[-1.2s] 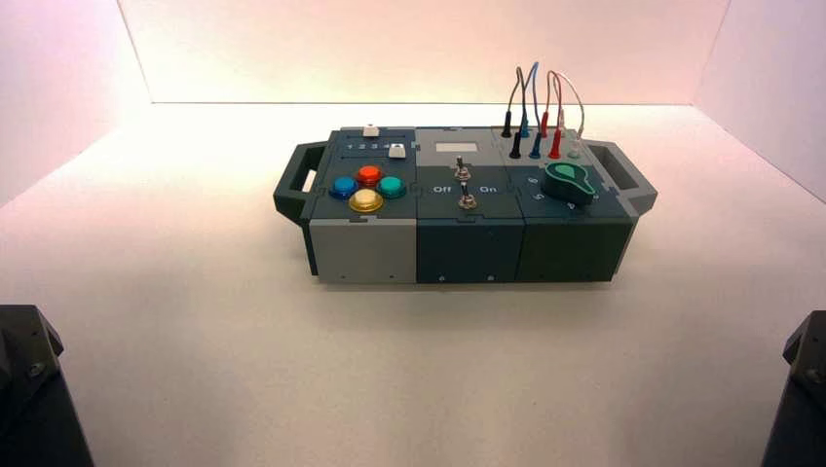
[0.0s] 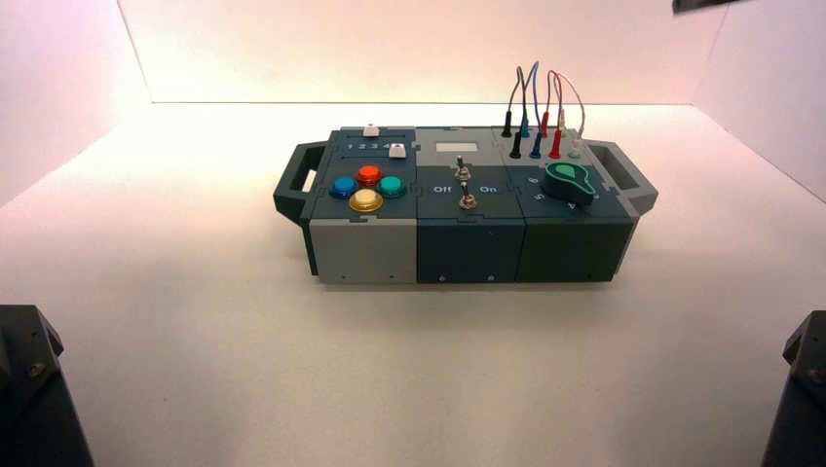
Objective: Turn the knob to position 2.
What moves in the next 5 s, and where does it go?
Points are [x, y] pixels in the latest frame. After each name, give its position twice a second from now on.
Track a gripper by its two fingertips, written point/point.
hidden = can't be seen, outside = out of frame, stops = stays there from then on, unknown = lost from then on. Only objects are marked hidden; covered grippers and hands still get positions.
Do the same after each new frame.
robot's left gripper: outside [143, 0]/[143, 0] [199, 1]/[199, 1] [295, 48]/[295, 48] [464, 103]/[464, 103] [527, 136]/[527, 136] [554, 154]/[554, 154] [568, 174]/[568, 174] [575, 176]/[575, 176] [588, 192]/[588, 192] [594, 191]/[594, 191]
robot's right gripper: outside [694, 43]/[694, 43] [731, 15]/[732, 15] [730, 40]/[731, 40] outside [791, 10]/[791, 10] outside outside outside outside outside

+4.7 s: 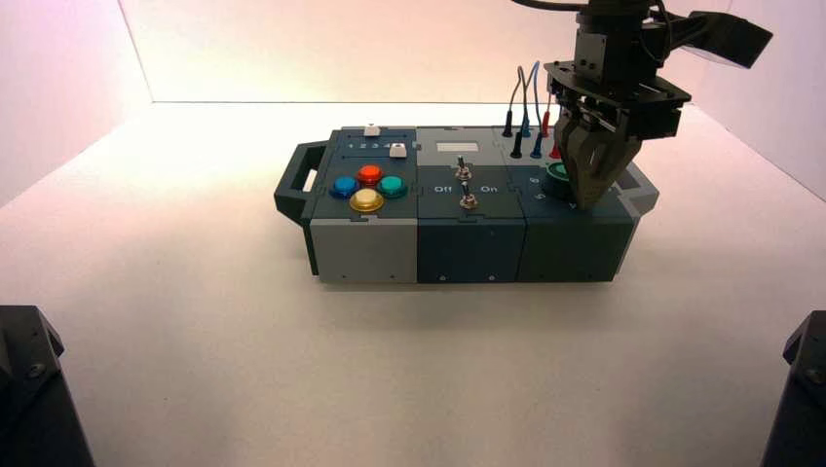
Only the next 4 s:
robot's left gripper: [592, 193]/[592, 193] [594, 193]/[594, 193] [603, 175]/[603, 175] [605, 174]/[605, 174] [606, 165]/[606, 165] [605, 166]/[605, 166] [605, 162]/[605, 162] [604, 165]/[604, 165] [609, 152]/[609, 152]

